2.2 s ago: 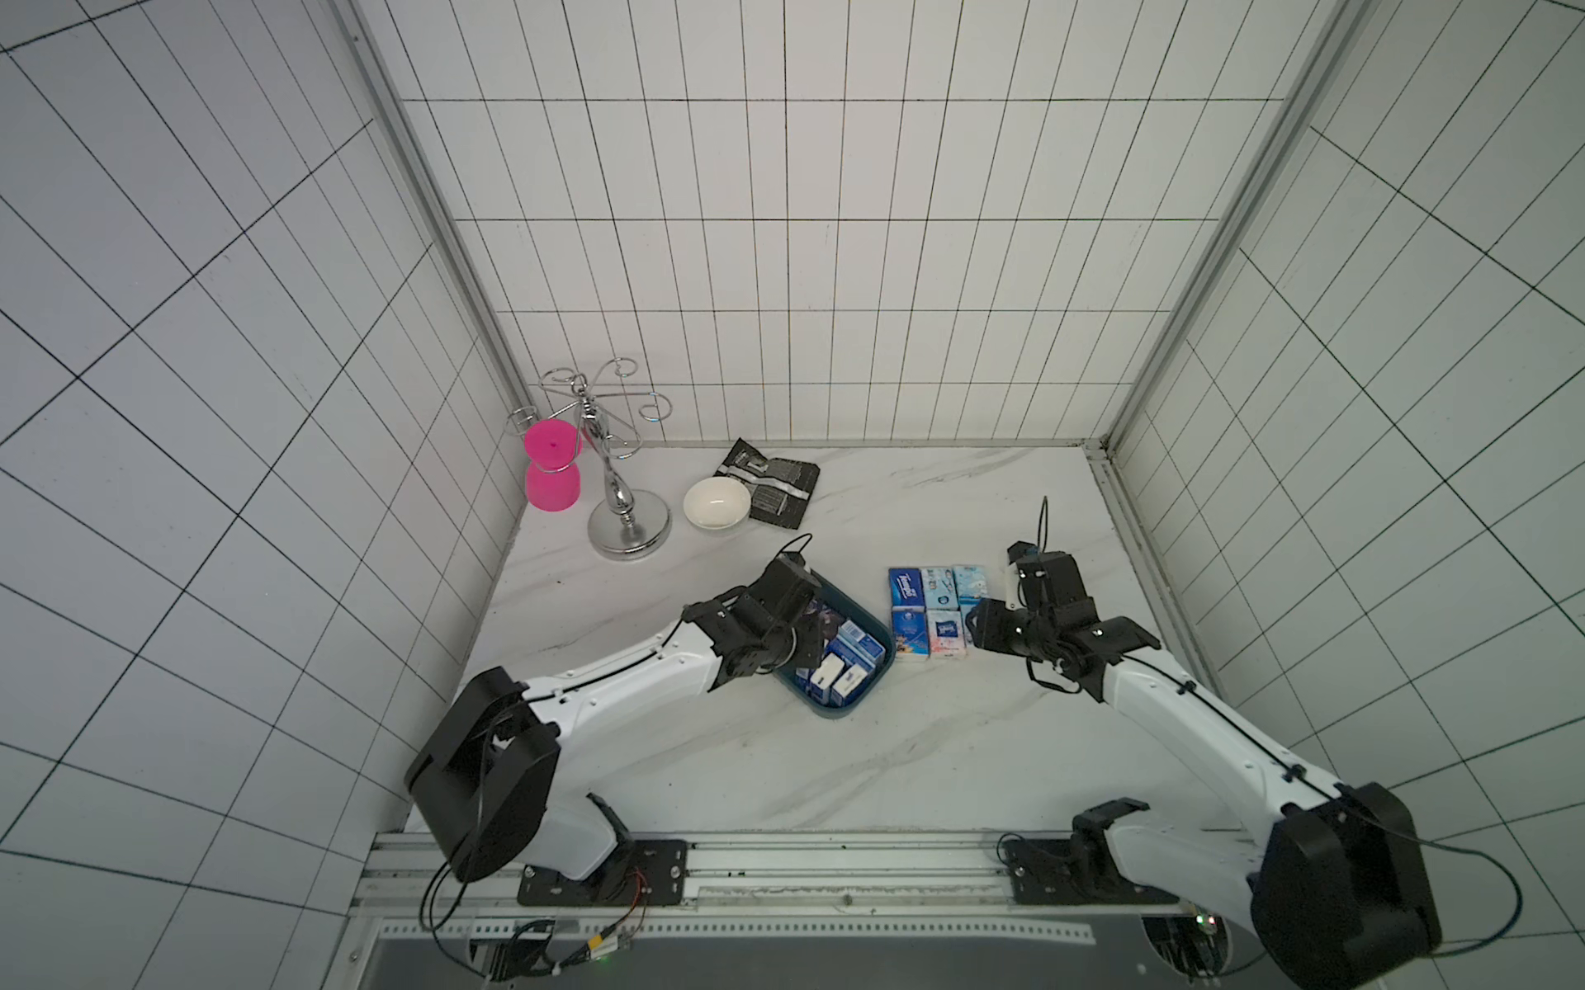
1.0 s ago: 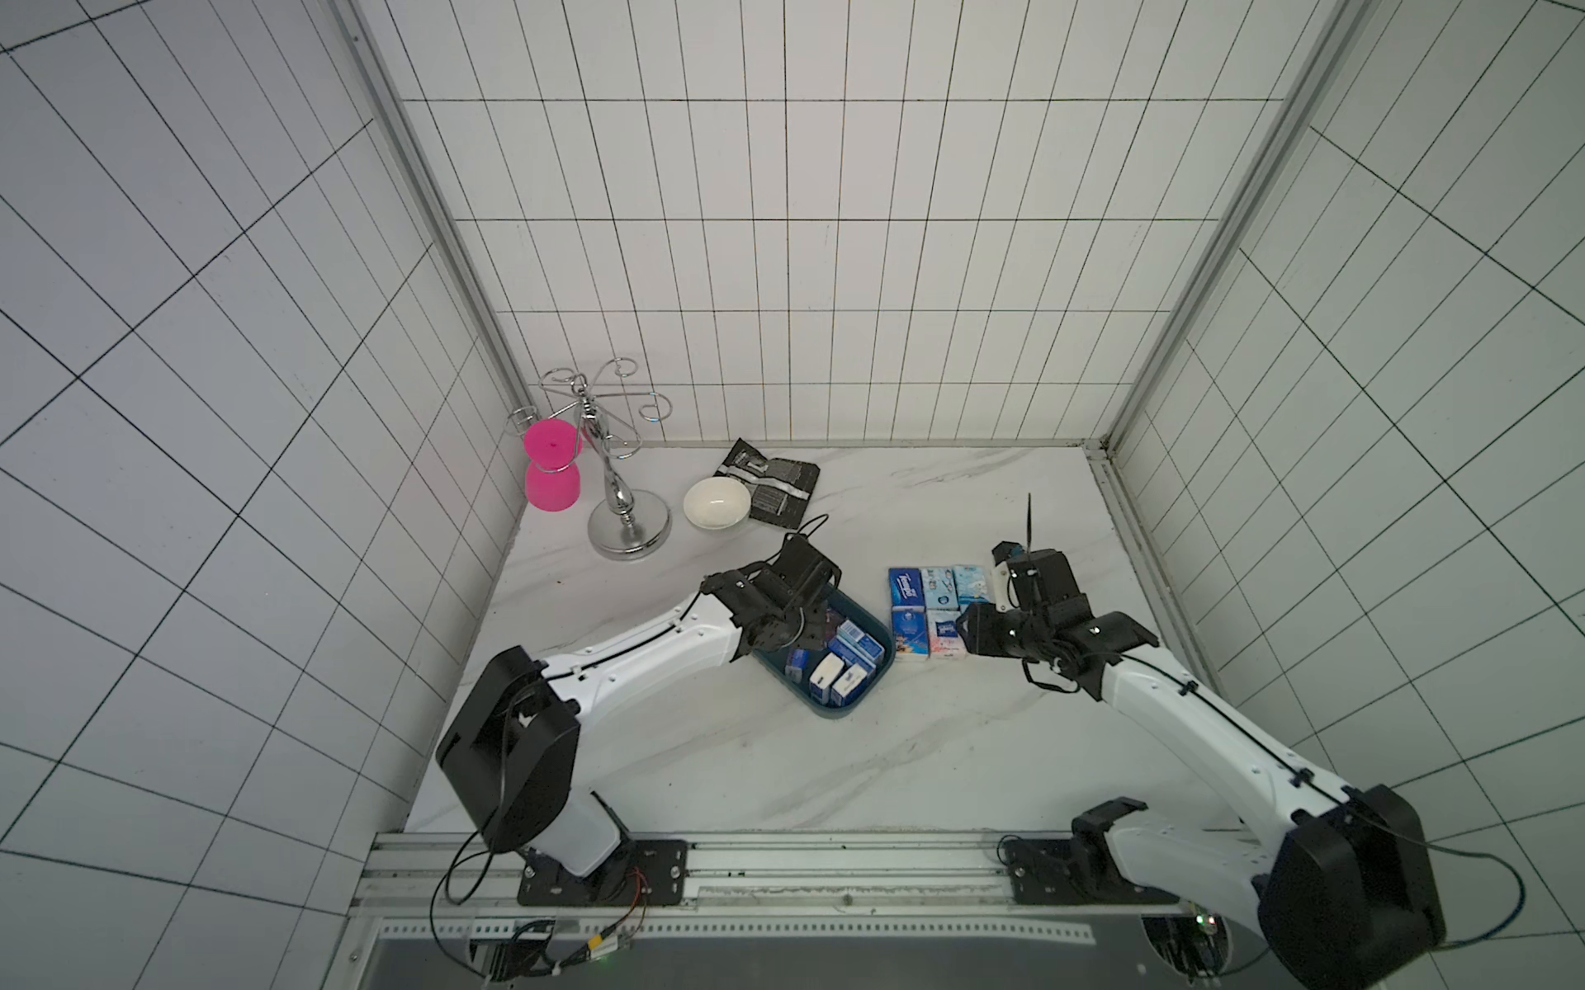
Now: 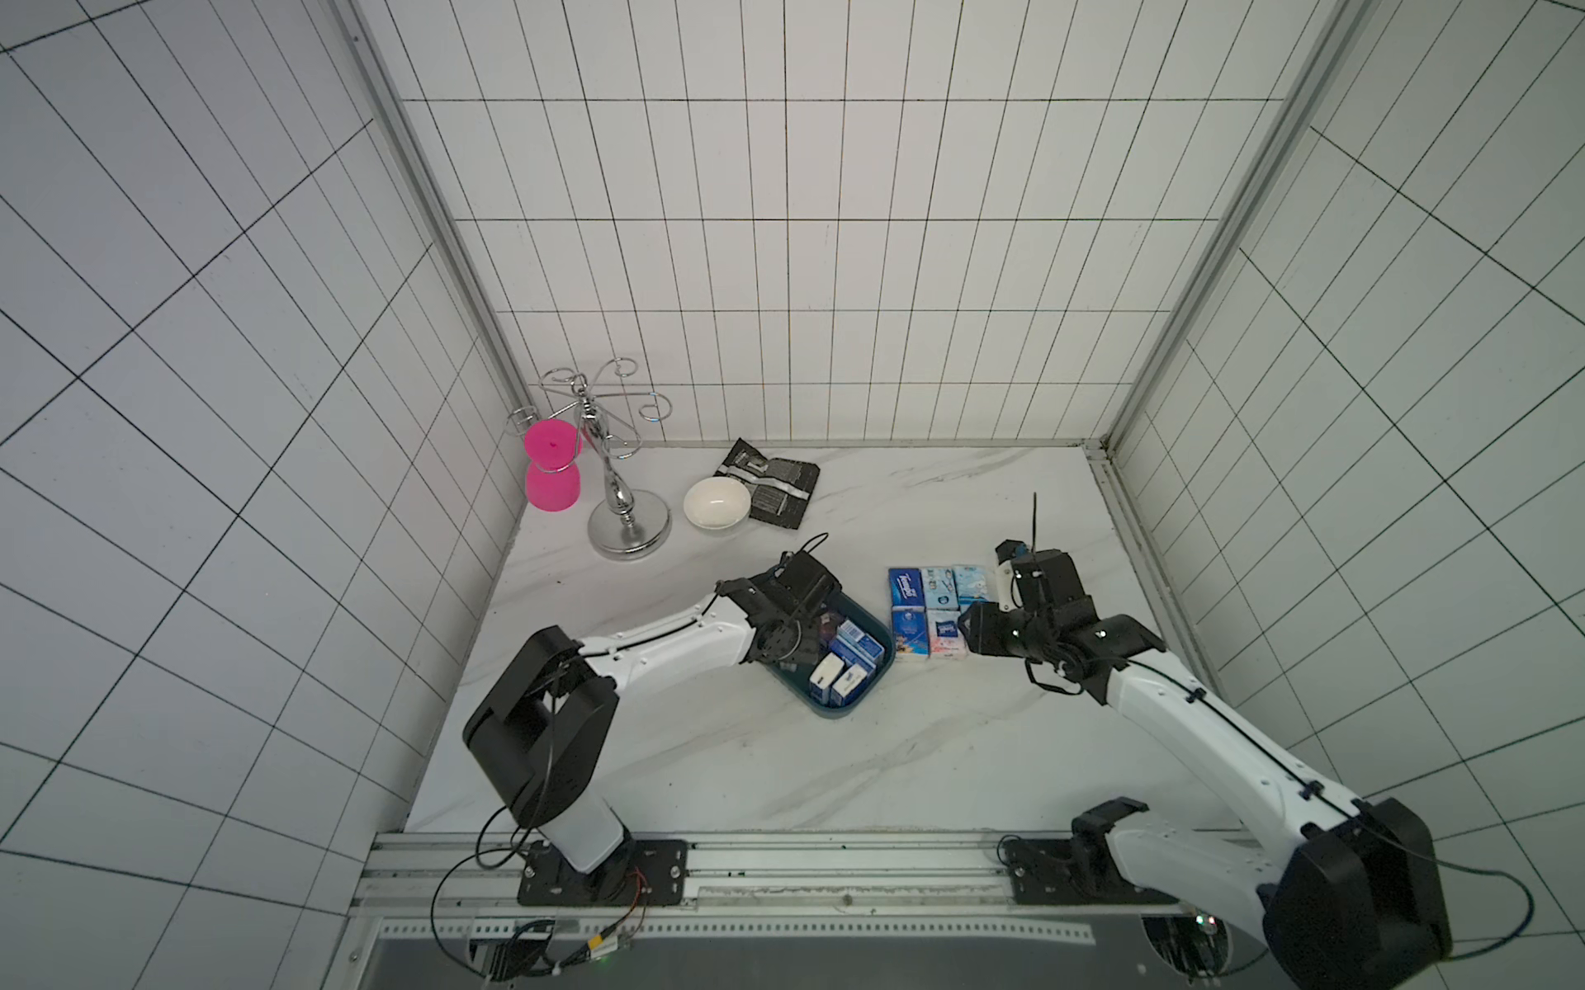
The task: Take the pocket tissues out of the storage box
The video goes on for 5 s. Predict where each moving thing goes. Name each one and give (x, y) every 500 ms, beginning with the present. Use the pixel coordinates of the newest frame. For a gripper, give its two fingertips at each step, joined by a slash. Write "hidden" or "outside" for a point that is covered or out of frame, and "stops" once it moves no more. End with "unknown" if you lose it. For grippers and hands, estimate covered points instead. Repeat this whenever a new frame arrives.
dark blue tissue pack: hidden hidden hidden hidden (940, 704) (942, 703) (942, 703) (920, 701) (906, 700) stops
robot's left gripper: (787, 641)/(798, 642) (882, 648)/(894, 650) (928, 701)/(939, 702) (930, 701)/(950, 702) (902, 646)/(931, 647) (820, 612)/(849, 610) (795, 607)/(824, 604) (767, 600)/(796, 596) stops
robot's right gripper: (958, 623)/(984, 625) (1004, 613)/(1031, 621) (1018, 609)/(1044, 619) (1004, 625)/(1030, 634) (973, 643)/(998, 648) (960, 688)/(979, 692) (962, 706)/(976, 709) (942, 709)/(956, 711) (933, 702)/(953, 704) (915, 695)/(934, 698) (909, 700)/(926, 703)

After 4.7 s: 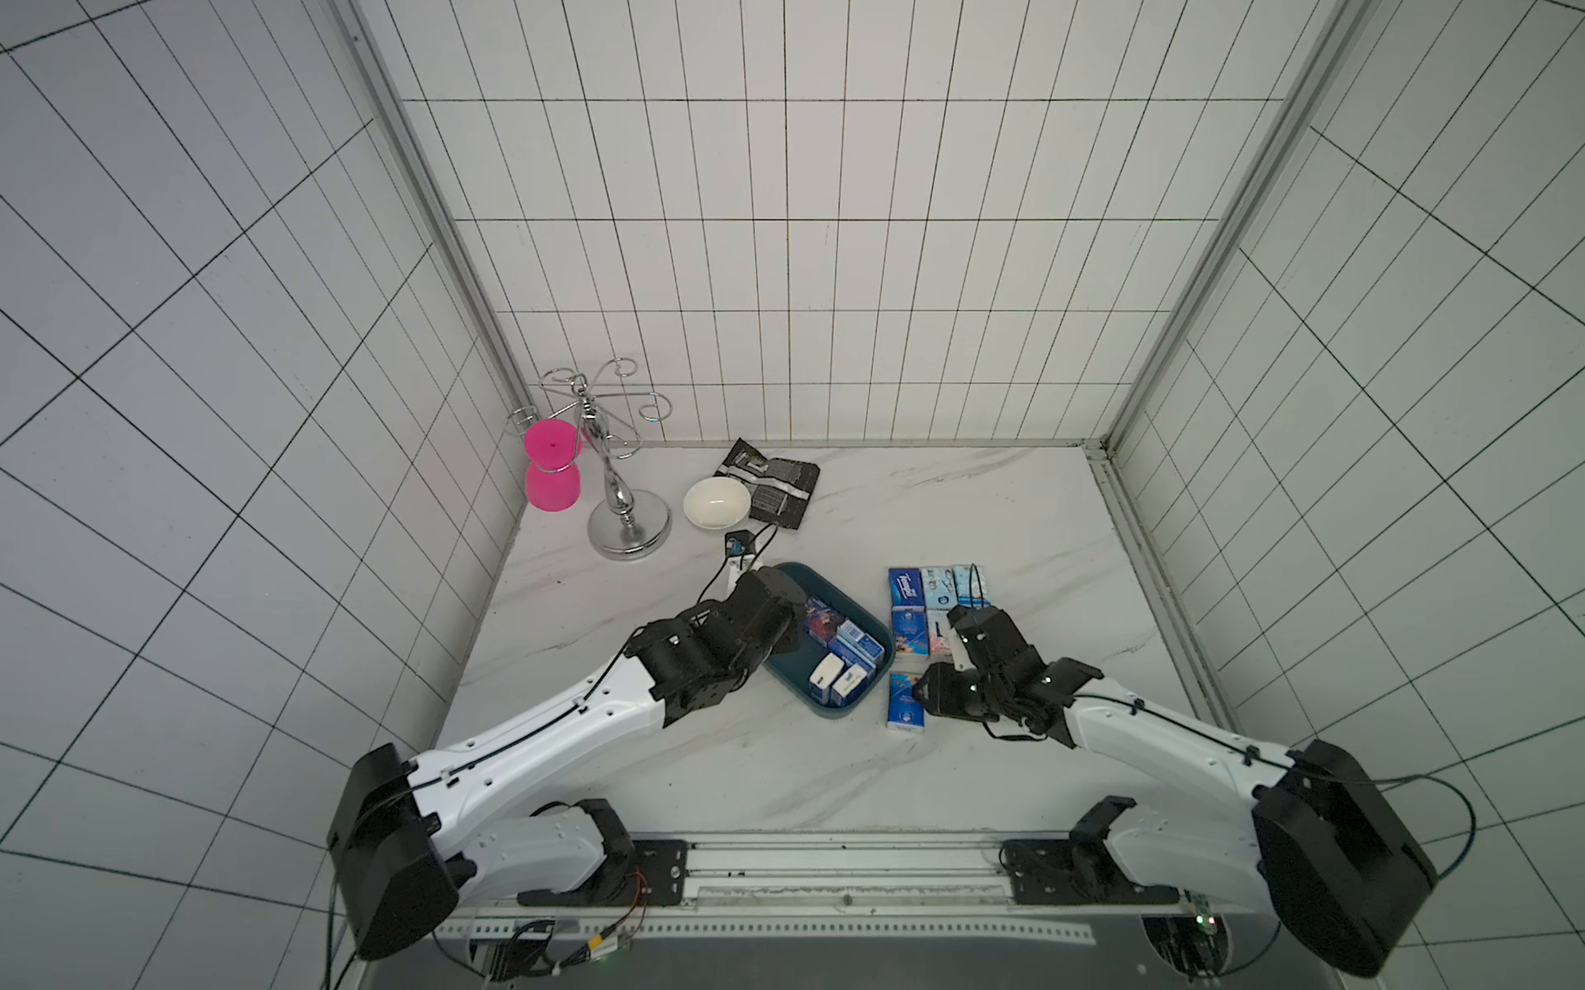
robot's left gripper: (763, 606)/(792, 602) (760, 607)/(789, 603) (755, 604)/(783, 600) (754, 605)/(782, 600) (752, 606)/(780, 601) (749, 607)/(778, 603) (766, 607)/(794, 603) (788, 636)/(814, 624) (793, 629)/(817, 615) (807, 615)/(812, 612) (798, 613)/(801, 612)
robot's right gripper: (912, 693)/(930, 696) (911, 703)/(923, 705) (920, 700)/(927, 701) (932, 690)/(940, 691) (927, 684)/(935, 685) (925, 678)/(937, 679) (935, 655)/(952, 657) stops

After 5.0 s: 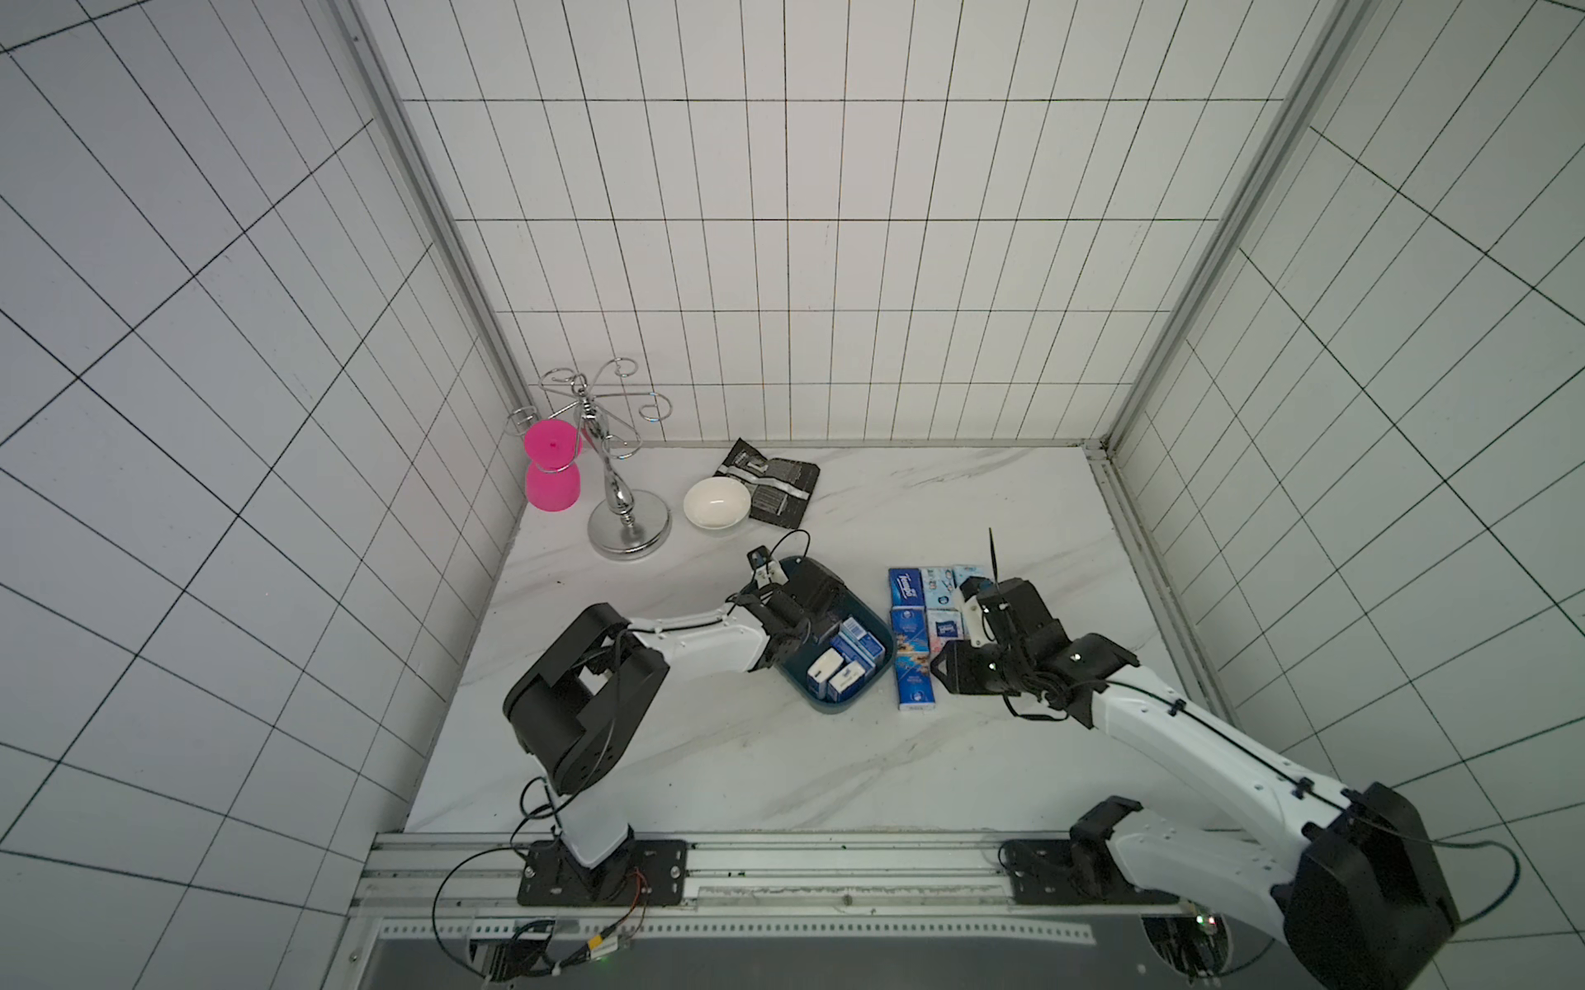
dark red tissue pack: hidden hidden (946, 651) (961, 674) stops
robot's left gripper: (798, 613)/(801, 612) (787, 592)/(789, 591) (882, 602)/(884, 602) (948, 658)/(949, 658) (951, 670)/(951, 670) (939, 649)/(955, 651) (819, 601)/(837, 600) (791, 626)/(818, 628) (825, 621)/(850, 623) (829, 620)/(839, 621) (794, 613)/(806, 612)
robot's right gripper: (932, 667)/(950, 668) (941, 659)/(961, 660) (989, 641)/(1008, 647) (1028, 642)/(1050, 650) (1019, 646)/(1041, 654) (1005, 649)/(1027, 656) (963, 674)/(981, 677) stops

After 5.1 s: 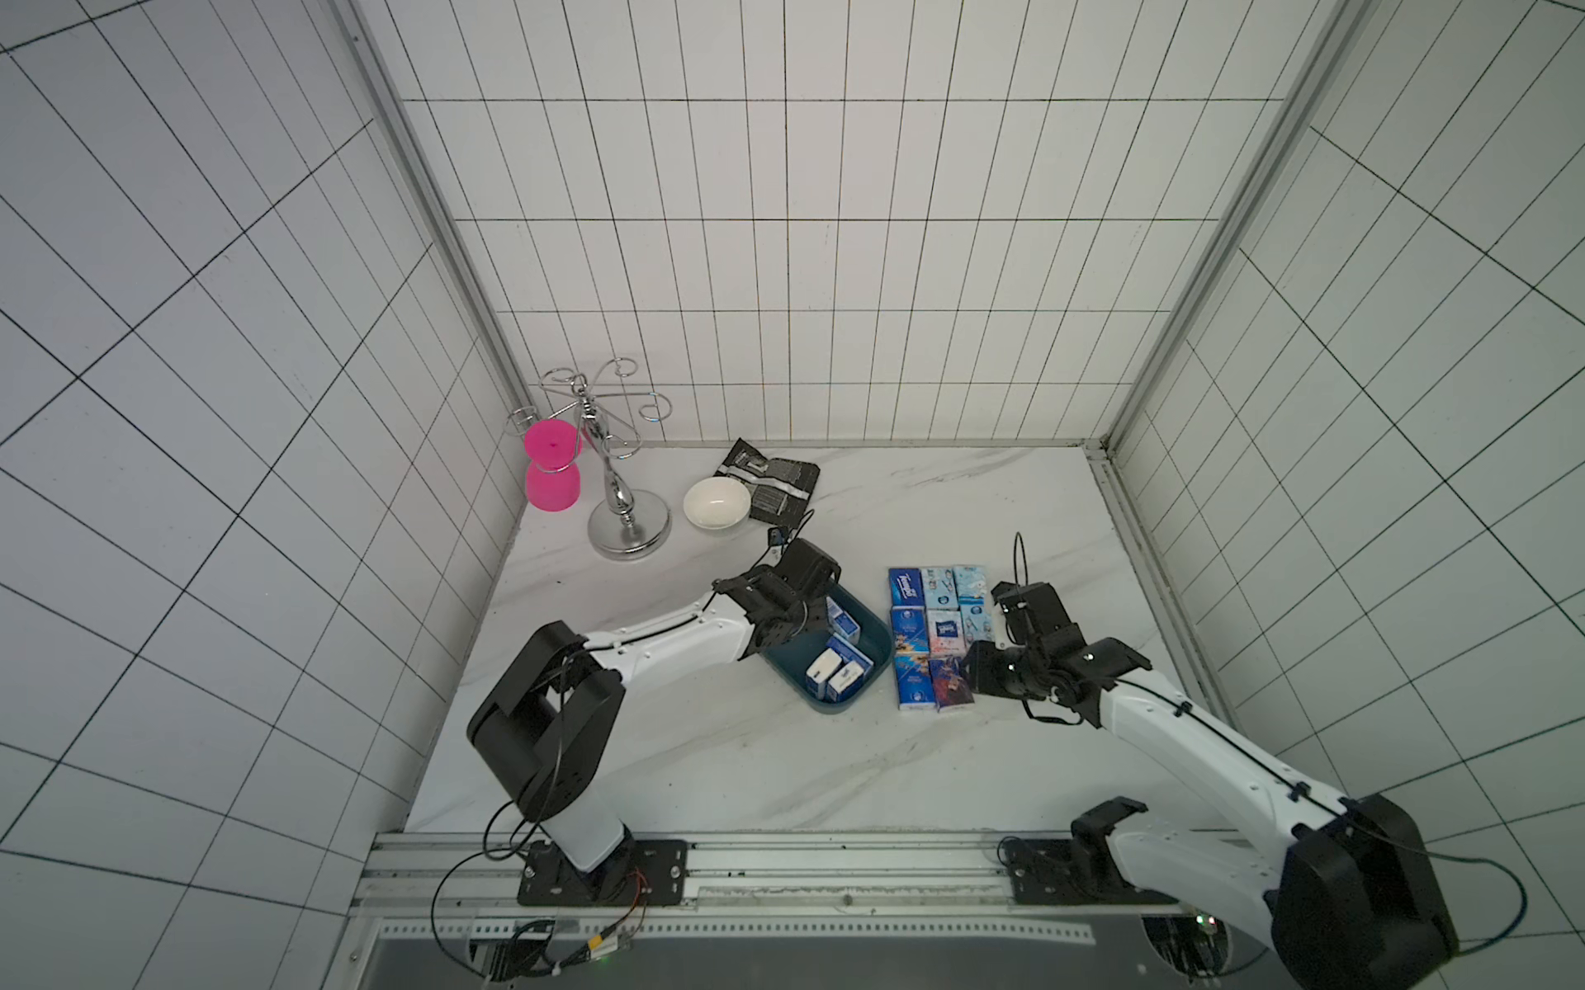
pale blue tissue pack: (842, 621) (842, 624) hidden hidden (832, 624) hidden hidden hidden hidden hidden (998, 683)
robot's left gripper: (794, 607)/(814, 605) (813, 618)/(837, 615) (831, 610)/(833, 609) (816, 604)/(816, 604) (811, 597)/(840, 593) (816, 611)/(842, 608) (818, 614)/(828, 613) (835, 582)/(846, 581) (966, 639)/(976, 642) (995, 671)/(1005, 673) (993, 674)/(1010, 676)
robot's right gripper: (959, 669)/(979, 672) (960, 666)/(980, 670) (960, 667)/(980, 670) (959, 668)/(979, 671) (957, 670)/(977, 673) (957, 672)/(978, 674) (961, 672)/(981, 674) (979, 656)/(1001, 660) (1036, 596)/(1061, 605) (1063, 597)/(1089, 608) (1062, 602)/(1090, 614)

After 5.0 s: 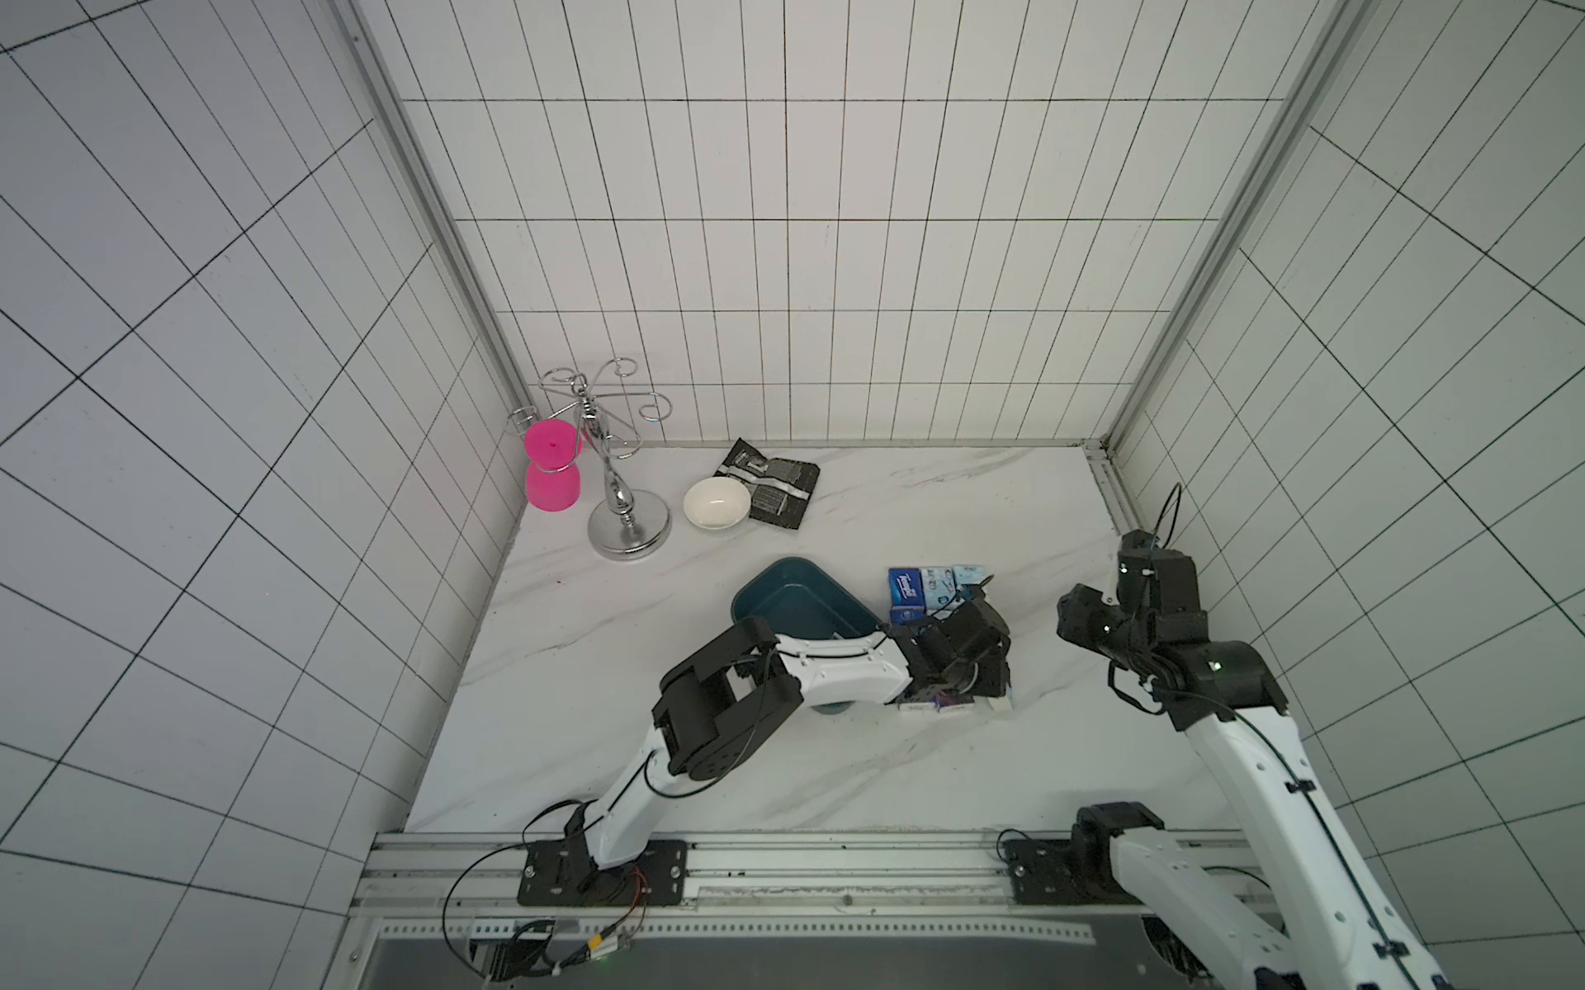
pale blue tissue pack: (998, 683) (1003, 678) (1038, 693) (1029, 688) (1021, 683) (1013, 678) (997, 677) stops
robot's left gripper: (993, 674)/(1010, 676) (983, 661)/(1006, 664) (906, 623)/(930, 624) (847, 613)/(871, 613) (837, 615)/(862, 615) (831, 610)/(855, 609) (830, 611)/(854, 609) (823, 606)/(847, 604) (816, 609)/(840, 608) (807, 663)/(833, 669) (803, 668)/(829, 676)
robot's right gripper: (1062, 602)/(1090, 614) (1053, 606)/(1081, 616) (1032, 647)/(1057, 658) (1039, 679)/(1066, 696) (1040, 676)/(1055, 688) (1018, 670)/(1030, 678) (1002, 667)/(1017, 675) (988, 664)/(1004, 671) (996, 660)/(1014, 668) stops

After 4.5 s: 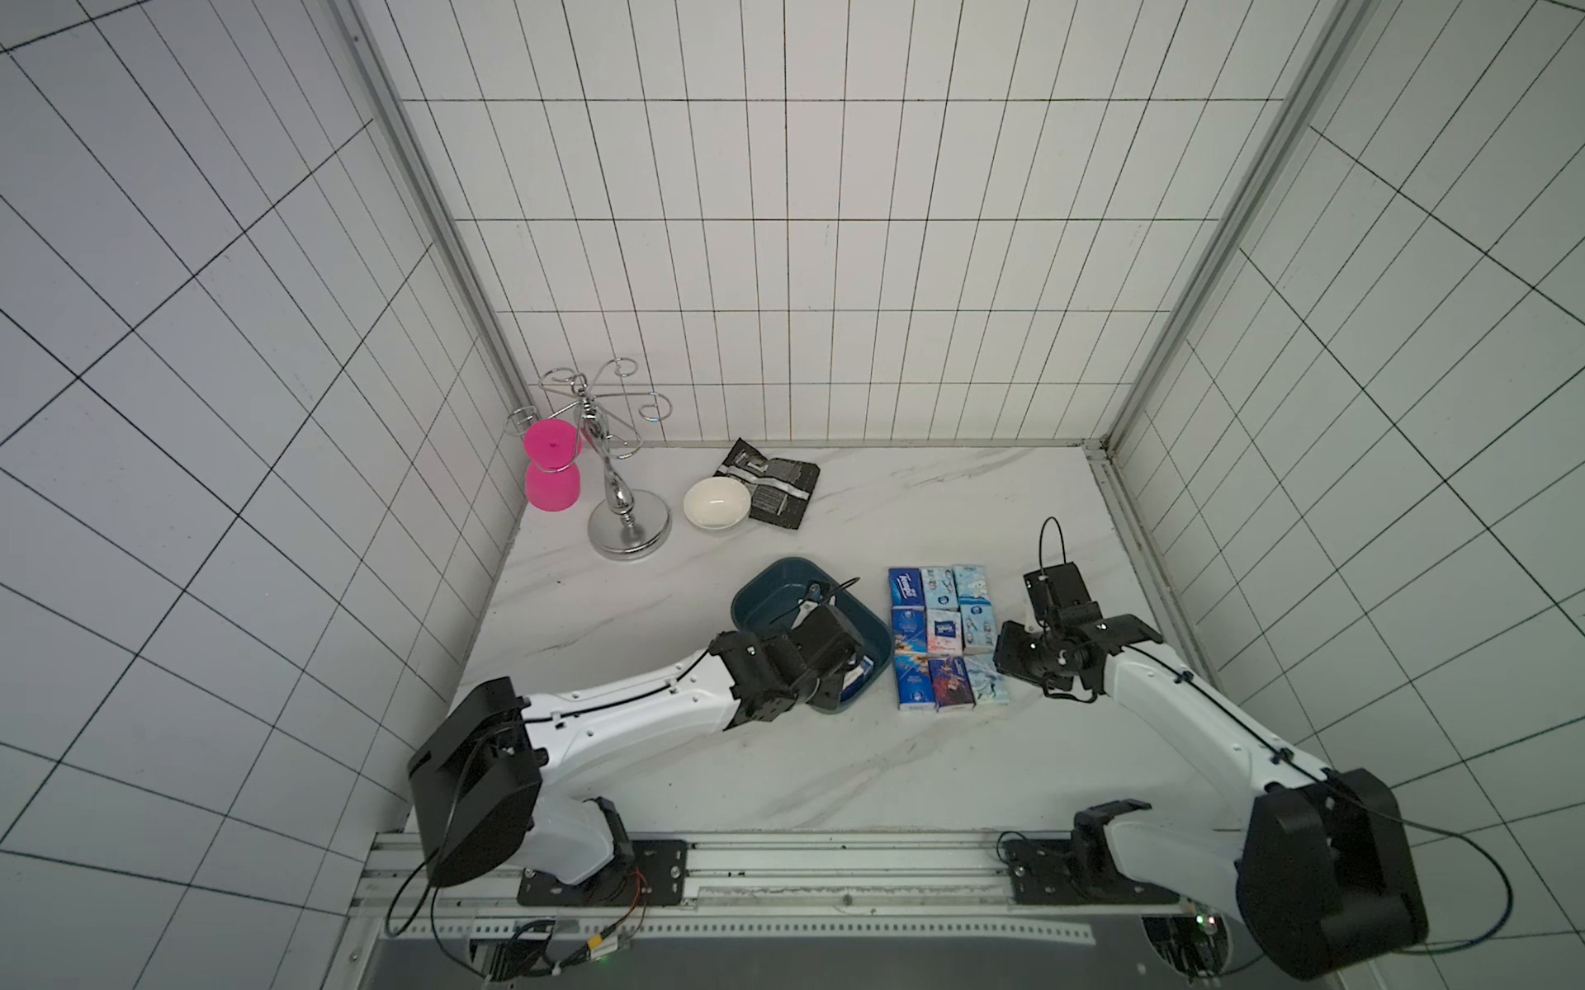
light blue and white tissue pack: hidden hidden hidden hidden hidden (896, 621) (879, 632) (862, 635) (861, 639) (866, 647) (876, 651)
robot's left gripper: (807, 663)/(833, 669) (803, 668)/(829, 676) (809, 662)/(827, 667) (808, 641)/(819, 643) (860, 589)/(872, 591) (895, 606)/(905, 610) (859, 630)/(869, 634) (841, 632)/(851, 636) (845, 636)/(855, 640) (847, 641)/(857, 645) (862, 649)/(871, 654)
robot's right gripper: (995, 657)/(1015, 664) (993, 654)/(1014, 661) (991, 654)/(1012, 661) (977, 655)/(999, 660) (972, 614)/(995, 618) (953, 607)/(975, 606) (901, 618)/(912, 604) (890, 645)/(884, 620) stops

